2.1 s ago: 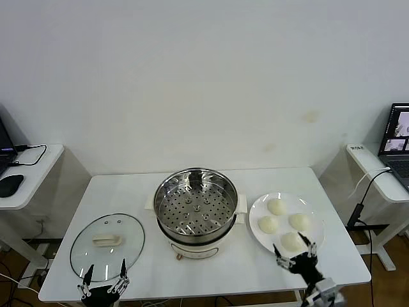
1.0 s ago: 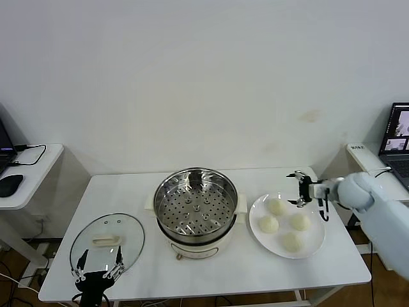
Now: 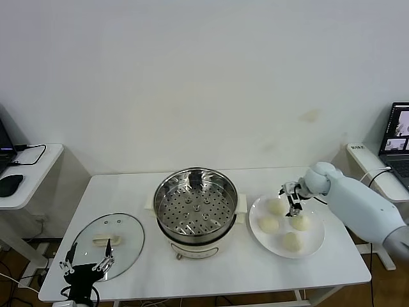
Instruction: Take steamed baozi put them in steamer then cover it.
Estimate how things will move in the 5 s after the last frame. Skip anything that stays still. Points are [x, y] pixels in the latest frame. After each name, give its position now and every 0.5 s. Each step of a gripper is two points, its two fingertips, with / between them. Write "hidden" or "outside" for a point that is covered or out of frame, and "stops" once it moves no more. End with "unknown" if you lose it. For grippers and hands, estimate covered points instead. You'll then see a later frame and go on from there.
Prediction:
white baozi: [277, 207] [276, 206] [276, 203] [274, 188] [249, 162] [213, 169] [196, 182] [195, 186] stops
robot's left gripper: [76, 244]/[108, 240] [74, 243]/[107, 239] [75, 241]/[108, 237] [77, 238]/[110, 235] [77, 237]/[110, 234] [71, 238]/[104, 234] [69, 238]/[102, 235] [70, 238]/[103, 235] [71, 236]/[104, 233] stops
robot's right gripper: [280, 197]/[285, 216] [277, 198]/[280, 214] [278, 198]/[281, 210] [276, 175]/[279, 188] [236, 151]/[241, 166] [198, 168]/[208, 180] [190, 179]/[203, 188] [188, 178]/[207, 189] [213, 158]/[229, 177] [270, 173]/[279, 196] [280, 198]/[288, 220]

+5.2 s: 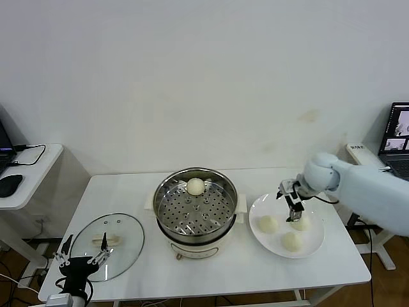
white baozi: [268, 224] [268, 223] [268, 223] [271, 211] [270, 181] [223, 172] [190, 188] [176, 200] [174, 203] stops
robot's left gripper: [72, 236]/[104, 234] [70, 237]/[103, 235] [70, 236]/[103, 234] [70, 235]/[103, 233] [72, 232]/[105, 231] [68, 229]/[101, 227] [68, 227]/[101, 224] [68, 227]/[101, 224] [69, 225]/[103, 222] [73, 225]/[106, 223] [78, 230]/[110, 229]
robot's right gripper: [276, 204]/[284, 226] [268, 214]/[275, 235] [266, 215]/[271, 233] [271, 206]/[275, 222] [262, 166]/[266, 182] [214, 164]/[217, 181] [186, 185]/[188, 202] [176, 194]/[177, 212] [181, 183]/[183, 205] [233, 172]/[240, 195] [285, 198]/[296, 221]

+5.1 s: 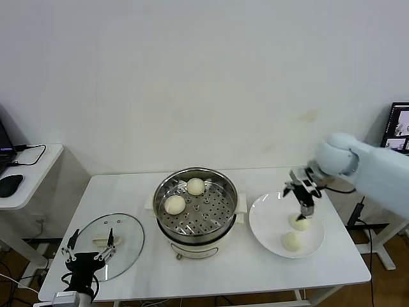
white baozi: [292, 241] [292, 241] [292, 241] [292, 240] [291, 232] [283, 204] [259, 174] [215, 188] [199, 206] [197, 218] [196, 221]
robot's left gripper: [78, 230]/[111, 229] [77, 233]/[110, 232] [76, 233]/[109, 232] [77, 234]/[110, 233] [78, 233]/[110, 232] [79, 228]/[111, 228] [77, 228]/[110, 227] [71, 228]/[105, 226] stops
robot's right gripper: [290, 204]/[301, 227] [296, 223]/[307, 246] [287, 229]/[297, 251] [288, 233]/[295, 251] [292, 230]/[298, 245] [288, 201]/[293, 216] [247, 166]/[254, 182] [202, 185]/[214, 199] [189, 207]/[206, 216] [189, 218]/[207, 224] [186, 209]/[211, 218]

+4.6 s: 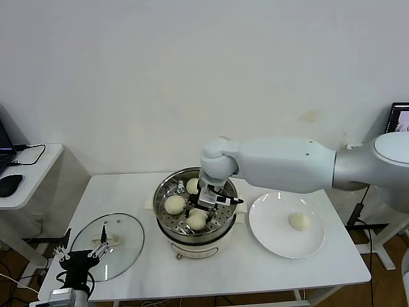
white baozi: [300, 221] [300, 221] [300, 221] [300, 221] [300, 221] [300, 221] [299, 221] [300, 215] [287, 192] [247, 178] [224, 190]
robot's right gripper: [187, 219]/[207, 225] [189, 202]/[214, 213] [245, 176]/[261, 197] [290, 190]/[300, 212] [299, 205]/[307, 226] [299, 212]/[306, 231] [299, 213]/[305, 230] [302, 210]/[308, 225] [284, 178]/[290, 195] [238, 172]/[243, 191] [220, 185]/[223, 203]

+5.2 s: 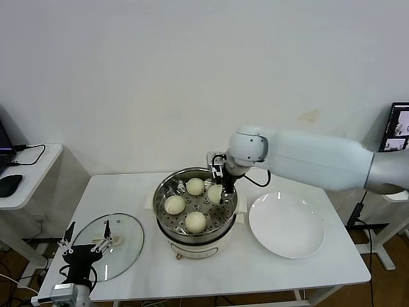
robot's left gripper: [74, 223]/[107, 221] [74, 223]/[107, 222] [74, 223]/[107, 221] [77, 224]/[109, 223] [83, 228]/[115, 228] [76, 220]/[106, 226] [85, 223]/[98, 237] [99, 234]/[104, 250] [102, 223]/[105, 238] [102, 221]/[105, 233] [101, 225]/[102, 228]
robot's right gripper: [220, 187]/[222, 205] [217, 192]/[218, 209] [218, 181]/[219, 204] [230, 166]/[225, 190] [256, 148]/[239, 168] [312, 193]/[289, 199] [331, 221]/[307, 222] [333, 234]/[308, 233] [335, 241]/[310, 240] [334, 243]/[309, 243] [332, 244]/[307, 244]

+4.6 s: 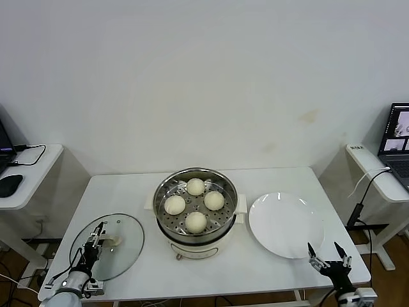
glass lid with cream handle: [107, 248] [101, 245] [84, 236] [95, 217] [135, 203] [166, 196] [184, 196] [193, 200] [195, 201] stops
robot's left gripper: [102, 222]/[104, 232] [99, 224]/[100, 226] [79, 214]/[80, 215] [79, 186]/[80, 188] [130, 176]/[131, 178] [162, 170]/[163, 172] [179, 169]/[179, 171] [188, 174]/[189, 176] [192, 177]/[193, 179] [192, 177]/[192, 179] [190, 175]/[193, 185]
robot's right gripper: [334, 243]/[309, 243] [332, 243]/[307, 244] [326, 241]/[301, 243] [318, 239]/[294, 243] [311, 240]/[286, 245] [306, 242]/[281, 247] [304, 243]/[280, 248] [302, 244]/[278, 249] [301, 245]/[277, 250] stops

